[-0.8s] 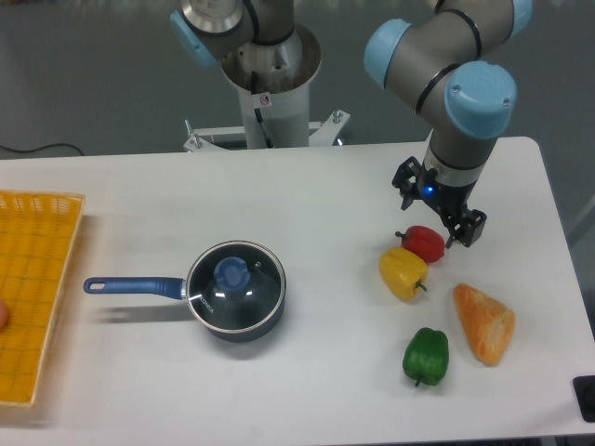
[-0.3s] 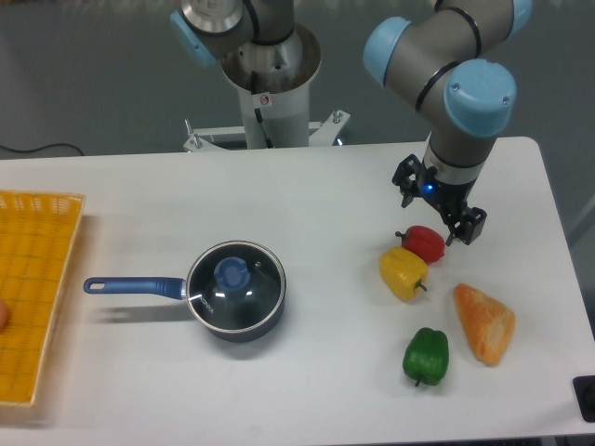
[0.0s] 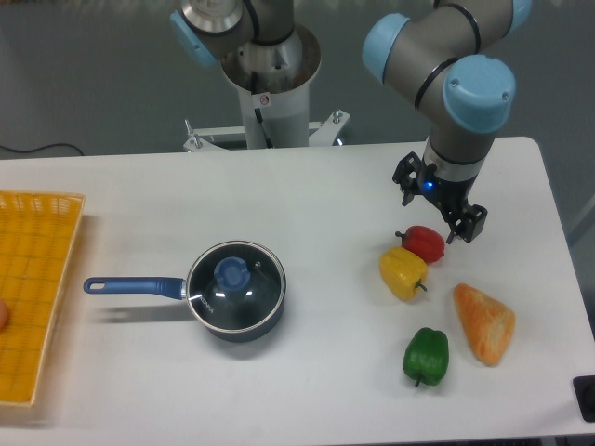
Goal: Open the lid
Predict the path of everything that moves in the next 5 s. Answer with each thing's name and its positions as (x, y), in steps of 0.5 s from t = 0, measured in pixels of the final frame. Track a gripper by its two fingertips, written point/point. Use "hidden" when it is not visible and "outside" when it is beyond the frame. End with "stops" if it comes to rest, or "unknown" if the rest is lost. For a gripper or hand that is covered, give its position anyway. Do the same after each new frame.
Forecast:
gripper: (453, 239)/(410, 204) (433, 236)/(392, 202) (381, 234)/(343, 200) (317, 238)/(282, 204) (270, 264)/(243, 225) (256, 275)/(233, 233) (253, 292)/(231, 249) (253, 296)/(232, 253) (252, 302)/(232, 259) stops

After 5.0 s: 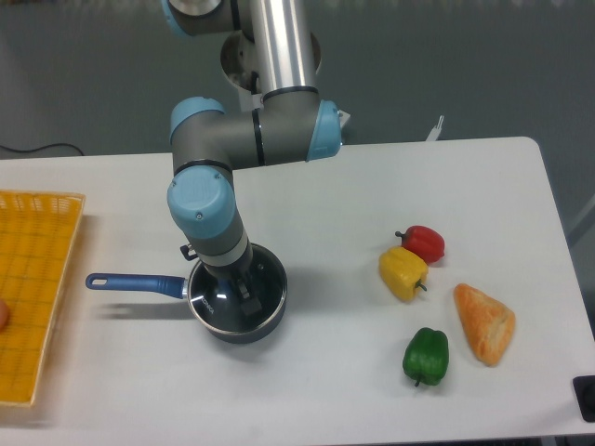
glass lid with blue knob: (237, 288) (239, 291) (239, 290) (239, 290) (240, 290) (240, 290) (240, 289) (238, 287) (236, 284) (239, 278) (246, 270)
gripper: (251, 304)/(232, 262) (248, 301)/(232, 267) (247, 300)/(232, 268) (246, 298)/(232, 267) (245, 295)/(232, 267) (245, 293)/(232, 265) (244, 291)/(233, 267) (243, 292)/(232, 267) (243, 290)/(232, 266) (242, 289)/(231, 264) (244, 283)/(232, 259)

